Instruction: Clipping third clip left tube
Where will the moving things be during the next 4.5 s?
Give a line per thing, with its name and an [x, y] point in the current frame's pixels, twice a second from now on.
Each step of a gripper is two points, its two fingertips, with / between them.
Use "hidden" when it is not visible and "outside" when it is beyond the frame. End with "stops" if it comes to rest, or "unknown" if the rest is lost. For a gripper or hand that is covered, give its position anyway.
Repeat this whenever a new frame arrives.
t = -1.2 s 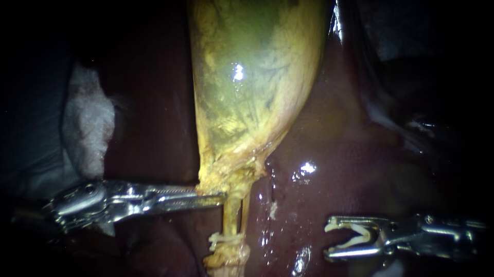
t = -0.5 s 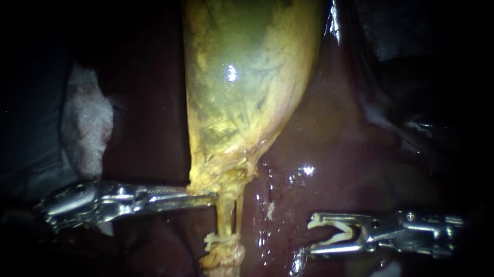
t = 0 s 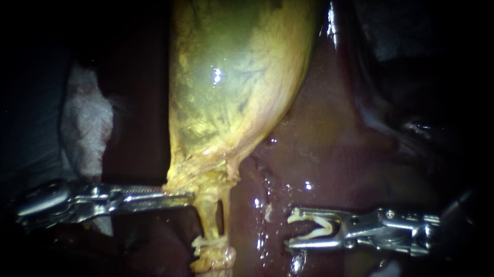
white surgical clip: [311, 227] [277, 226] [242, 226] [215, 225] [220, 225] [227, 221] [222, 220] [215, 219] [212, 219] [209, 221]
right gripper: [291, 212]/[286, 244] [257, 212]/[251, 243] [224, 211]/[216, 241] [198, 210]/[189, 240] [205, 211]/[194, 239] [211, 207]/[201, 233] [212, 205]/[196, 232] [209, 205]/[187, 229] [204, 206]/[184, 227] [196, 209]/[184, 221]

